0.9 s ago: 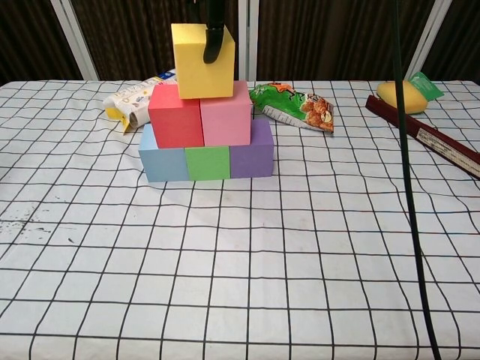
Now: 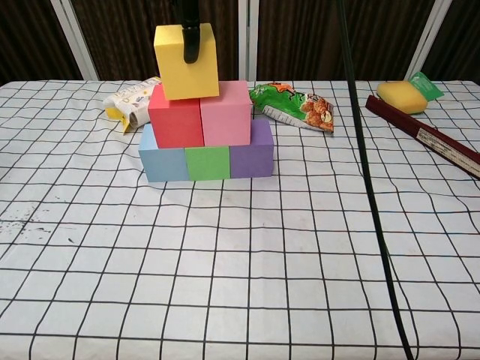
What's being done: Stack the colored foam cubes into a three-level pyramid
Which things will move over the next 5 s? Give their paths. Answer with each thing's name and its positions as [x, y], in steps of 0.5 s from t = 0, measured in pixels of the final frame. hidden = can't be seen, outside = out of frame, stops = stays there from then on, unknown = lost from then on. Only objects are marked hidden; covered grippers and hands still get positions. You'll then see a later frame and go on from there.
robot's right hand: [188, 37] [190, 38] [189, 43] [188, 48] [185, 44] [187, 42] [187, 44] [189, 42] [188, 41] [189, 47] [189, 49]

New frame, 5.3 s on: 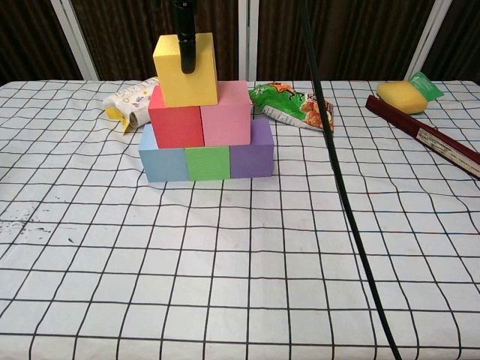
robot's right hand: [189, 48] [189, 47] [185, 42] [189, 48] [190, 40] [189, 45] [188, 49] [188, 47] [187, 49] [178, 36] outside

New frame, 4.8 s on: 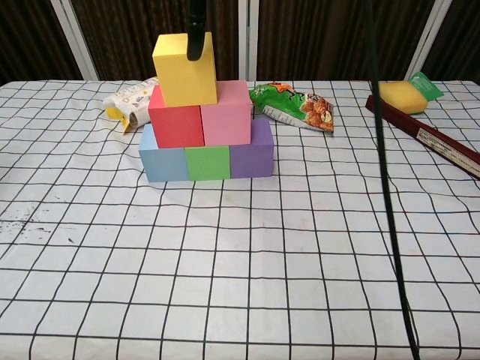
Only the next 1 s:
robot's right hand: [181, 14] outside outside

